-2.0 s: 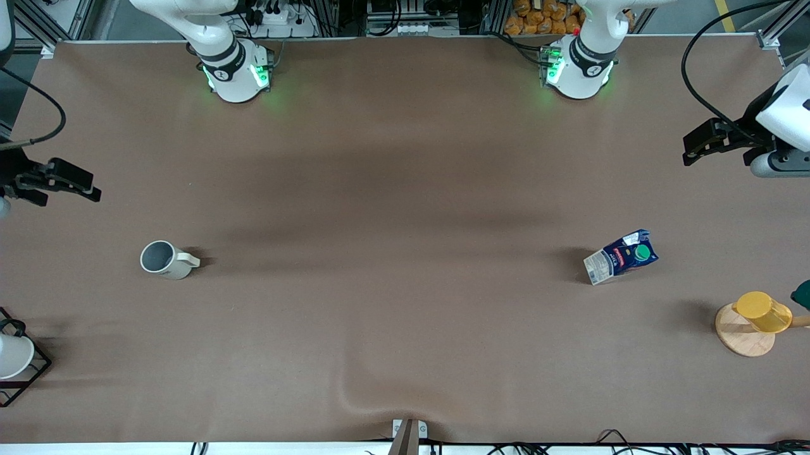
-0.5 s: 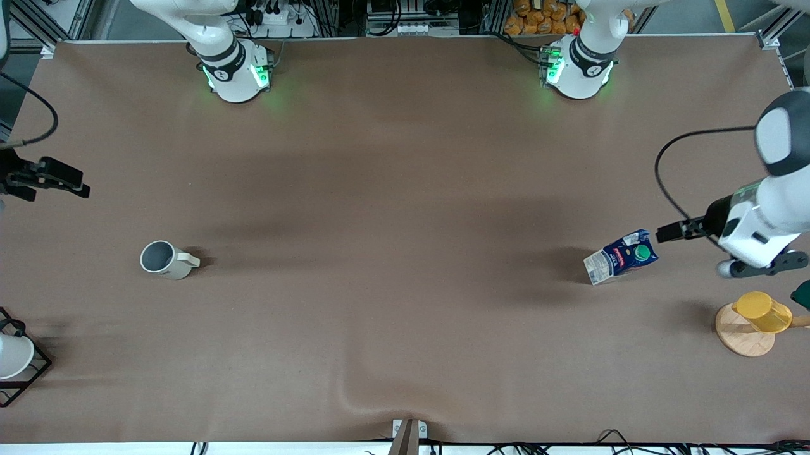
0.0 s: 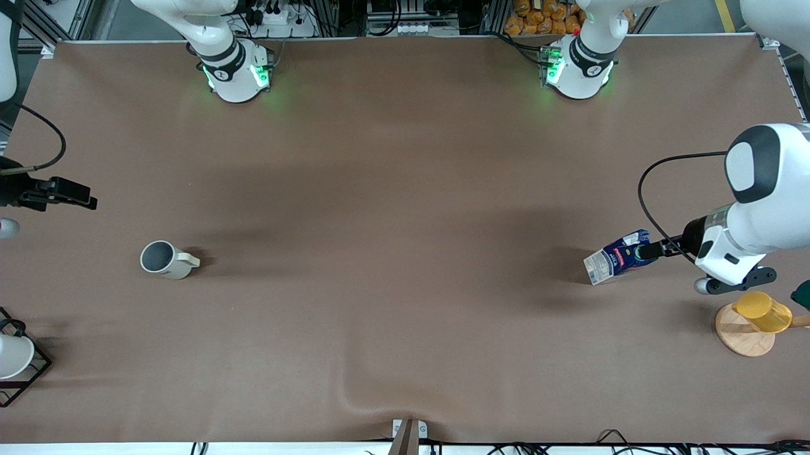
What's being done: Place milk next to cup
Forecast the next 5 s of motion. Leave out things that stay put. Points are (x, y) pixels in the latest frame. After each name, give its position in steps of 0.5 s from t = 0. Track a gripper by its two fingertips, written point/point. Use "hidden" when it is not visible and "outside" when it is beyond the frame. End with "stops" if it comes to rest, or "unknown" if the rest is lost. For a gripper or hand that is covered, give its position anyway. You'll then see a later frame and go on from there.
blue and white milk carton: (620, 257) (620, 257) (617, 257) (615, 257) (609, 254) (586, 238) (567, 228) (554, 219) (555, 203) (550, 186) (531, 183)
grey cup with handle: (166, 259) (166, 259) (166, 259) (166, 259) (166, 260) (166, 264) (184, 260) (218, 254) (278, 252) (345, 256) (389, 260)
robot's left gripper: (643, 255)/(681, 246) (631, 261)/(666, 250) (625, 257)/(659, 247) (628, 255)/(648, 249) (615, 252)/(634, 248) (593, 235)/(614, 231) (569, 222)/(591, 217) (554, 209)/(575, 205) (556, 196)/(579, 192) (551, 175)/(574, 172) (543, 173)/(566, 170)
robot's right gripper: (47, 206)/(94, 205) (81, 226)/(122, 225) (92, 233)/(131, 233) (101, 255)/(137, 254) (120, 263)/(151, 262) (140, 264)/(145, 264) (153, 257)/(154, 258) (191, 249)/(192, 249) (257, 238)/(258, 239) (330, 240)/(331, 241) (392, 243)/(393, 244)

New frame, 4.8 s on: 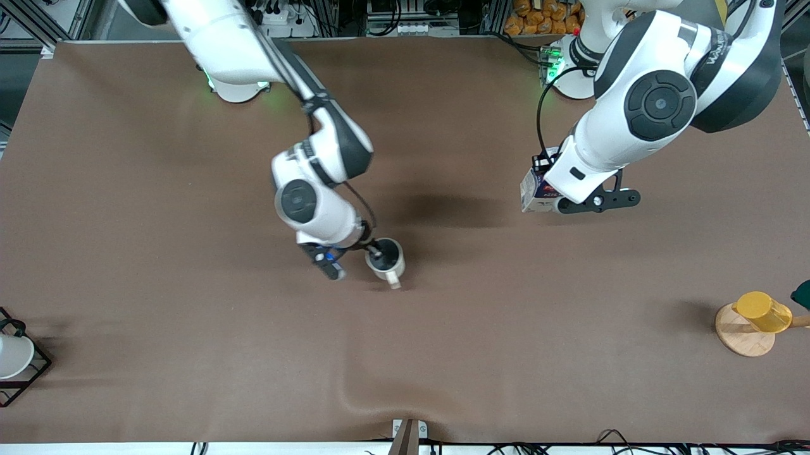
blue and white milk carton: (543, 182) (516, 184) (489, 186) (463, 189) (441, 195) (422, 201) (417, 208) (411, 211) stops
grey cup with handle: (386, 260) (392, 259) (398, 257) stops
robot's left gripper: (545, 173)/(569, 170) (530, 177)/(554, 174) (486, 173)/(508, 173) (451, 176)/(474, 178) (423, 180)/(444, 180) (412, 190)/(432, 190) (406, 199)/(426, 199) (402, 204)/(421, 203) (391, 203)/(424, 204) (386, 191)/(427, 193) (558, 182)/(610, 178)
robot's right gripper: (373, 245)/(374, 246) (395, 241)/(396, 242) (372, 227)/(387, 242) (292, 228)/(323, 251) (192, 251)/(230, 269) (96, 264)/(137, 267) (66, 233)/(109, 235) (89, 208)/(131, 214) (79, 195)/(125, 202) (52, 188)/(101, 193) (55, 190)/(104, 193)

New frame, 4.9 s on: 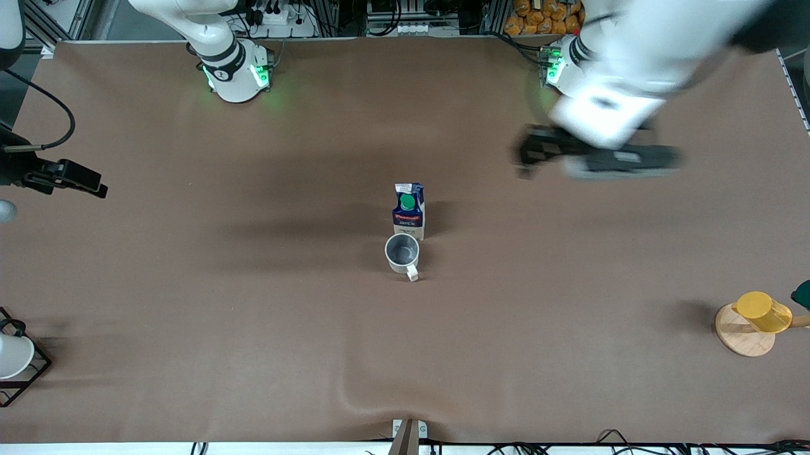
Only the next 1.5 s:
robot's left gripper: (523, 176)/(575, 173) (638, 207)/(687, 198) (661, 190)/(712, 182) (671, 186)/(721, 179)
robot's right gripper: (54, 189)/(103, 193) (41, 188)/(90, 188) stops

